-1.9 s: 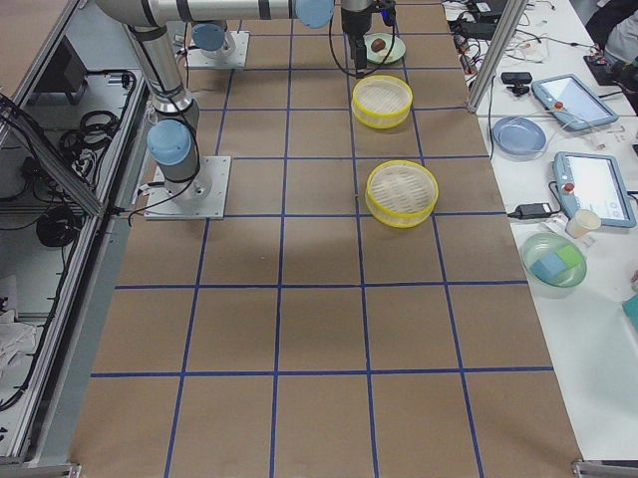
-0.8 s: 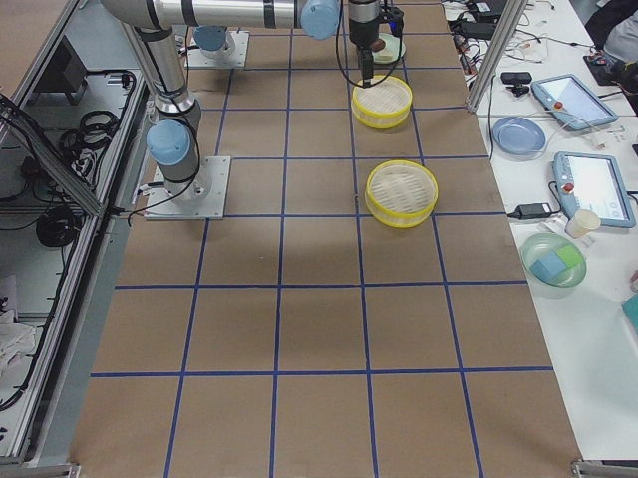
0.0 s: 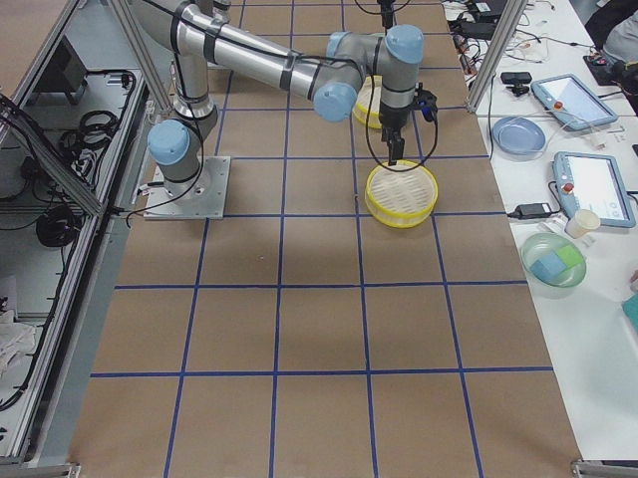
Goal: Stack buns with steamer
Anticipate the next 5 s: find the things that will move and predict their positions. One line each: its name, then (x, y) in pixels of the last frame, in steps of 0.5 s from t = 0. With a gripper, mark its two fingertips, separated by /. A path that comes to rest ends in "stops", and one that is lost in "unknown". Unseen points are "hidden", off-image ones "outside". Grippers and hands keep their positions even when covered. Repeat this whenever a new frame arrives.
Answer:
yellow steamer basket: (401, 193) (401, 193) (401, 193) (401, 193) (401, 193) (403, 195) (402, 193) (401, 189) (400, 156) (393, 120) (387, 84)
white bun: hidden hidden (387, 53) (391, 53) (399, 55) (390, 70) (383, 81) (378, 90) hidden hidden hidden
left gripper: (393, 165)/(393, 157) (402, 190)/(401, 182) (411, 216)/(410, 206) (415, 229)/(413, 219) (414, 230)/(413, 221) (412, 226)/(412, 221) (411, 223)/(411, 219) (411, 217)/(411, 213) (409, 181)/(409, 177) (398, 142)/(398, 138) (387, 104)/(387, 100)
right gripper: (388, 32)/(387, 26) (389, 39)/(388, 33) (389, 47)/(389, 41) (393, 51)/(392, 46) (399, 53)/(398, 48) (390, 68)/(389, 63) (389, 67)/(384, 62) (393, 59)/(383, 54) (394, 31)/(392, 26) outside outside

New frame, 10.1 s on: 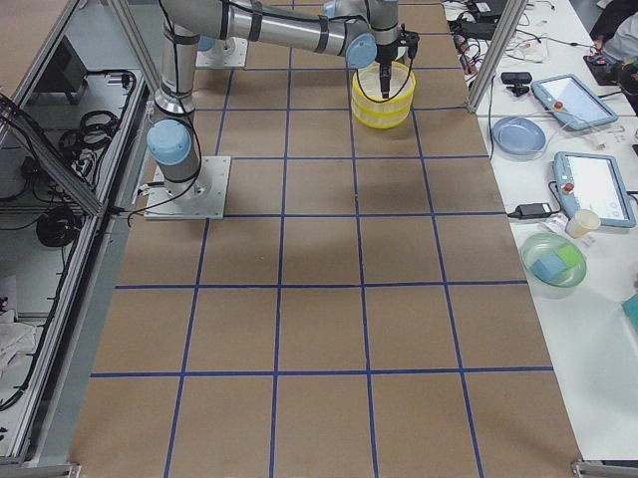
brown bun: hidden hidden (380, 63) (382, 61) (383, 64) (379, 79) stops
left gripper: (385, 99)/(385, 92) (372, 91)/(372, 84) (360, 83)/(360, 76) (355, 80)/(355, 73) stops
right gripper: outside outside (385, 61)/(374, 61) (387, 59)/(377, 58) (390, 52)/(380, 51) (390, 41)/(380, 39) outside outside outside outside outside

